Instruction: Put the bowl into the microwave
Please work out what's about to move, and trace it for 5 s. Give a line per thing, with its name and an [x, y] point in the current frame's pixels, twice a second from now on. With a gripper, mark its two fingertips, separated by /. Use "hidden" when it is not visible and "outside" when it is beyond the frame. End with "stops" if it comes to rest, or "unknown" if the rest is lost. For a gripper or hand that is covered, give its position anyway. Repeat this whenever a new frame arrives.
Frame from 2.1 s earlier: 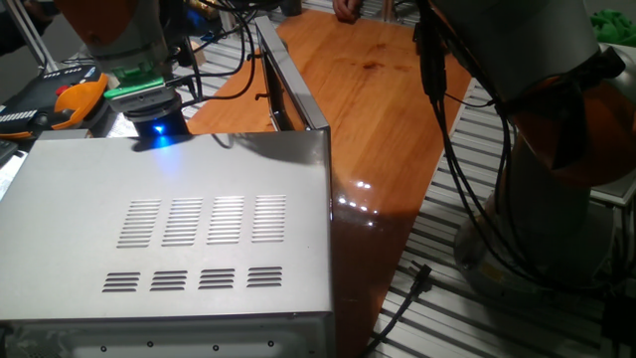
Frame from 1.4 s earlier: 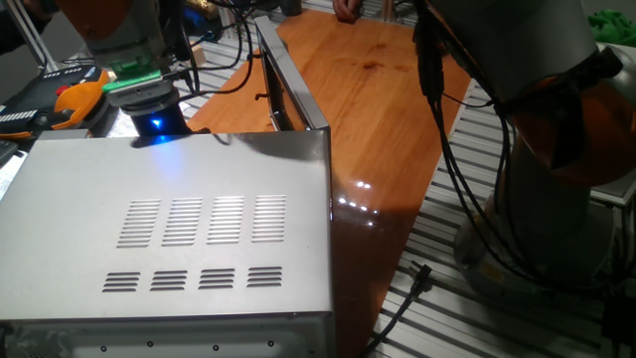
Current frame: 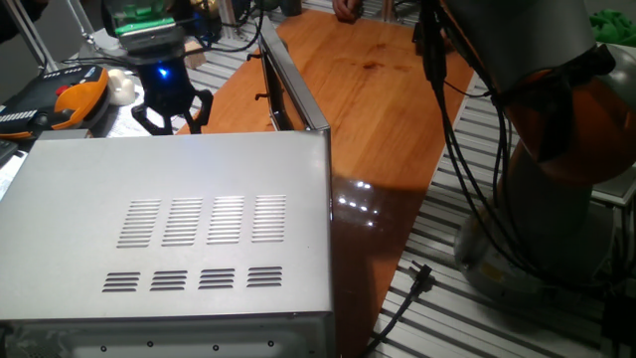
black two-finger gripper: [167, 142]/[196, 139] [179, 142]/[192, 141] [181, 151]/[188, 150] [179, 165]/[186, 164] [179, 174]/[186, 173] [179, 182]/[186, 181] [181, 185]/[188, 184] [183, 190]/[190, 189] stops

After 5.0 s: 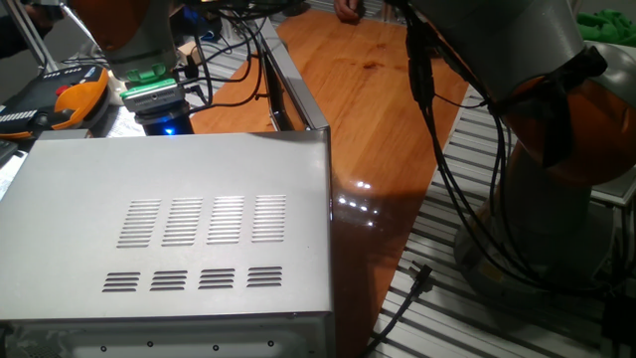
black two-finger gripper: [185, 194]/[192, 193] [185, 194]/[192, 193] [184, 198]/[191, 197] [179, 187]/[186, 186] [179, 155]/[186, 154] [195, 127]/[202, 126] [207, 120]/[214, 118] [204, 124]/[211, 122] [203, 124]/[210, 122] [223, 99]/[229, 97] [243, 62]/[249, 60]

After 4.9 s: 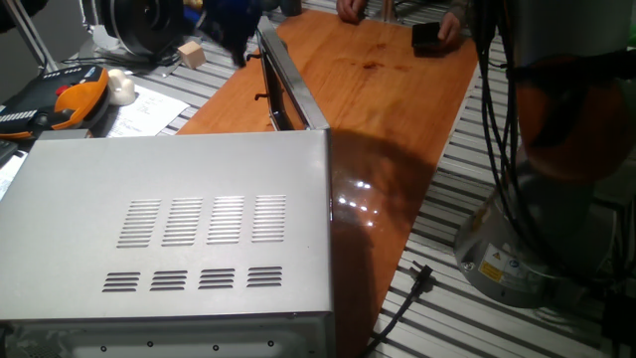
silver microwave door: [292, 107] [292, 107] [292, 107] [290, 108] [281, 112] [271, 116] [259, 124] [246, 133] [232, 150] [224, 163] [220, 170]
black two-finger gripper: [238, 68]/[244, 66] [259, 39]/[266, 37] [275, 36]/[282, 34] [283, 33]/[290, 31] [260, 42]/[267, 41] [240, 52]/[247, 51] [223, 63]/[230, 62] [212, 82]/[219, 81] [205, 103]/[212, 102] [207, 117]/[214, 116] [208, 124]/[215, 123]

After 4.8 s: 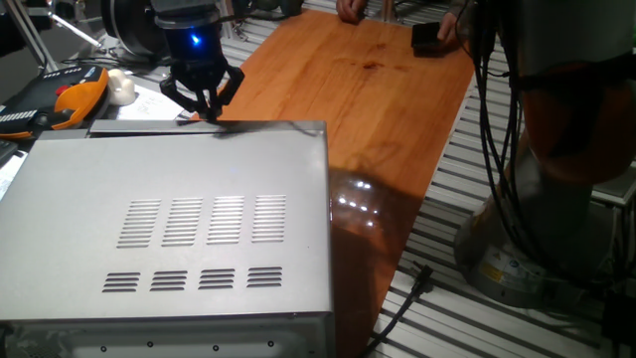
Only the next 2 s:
black two-finger gripper: [209, 124]/[216, 123] [207, 122]/[215, 121] [206, 120]/[214, 119] [212, 86]/[219, 85] [222, 47]/[229, 45]

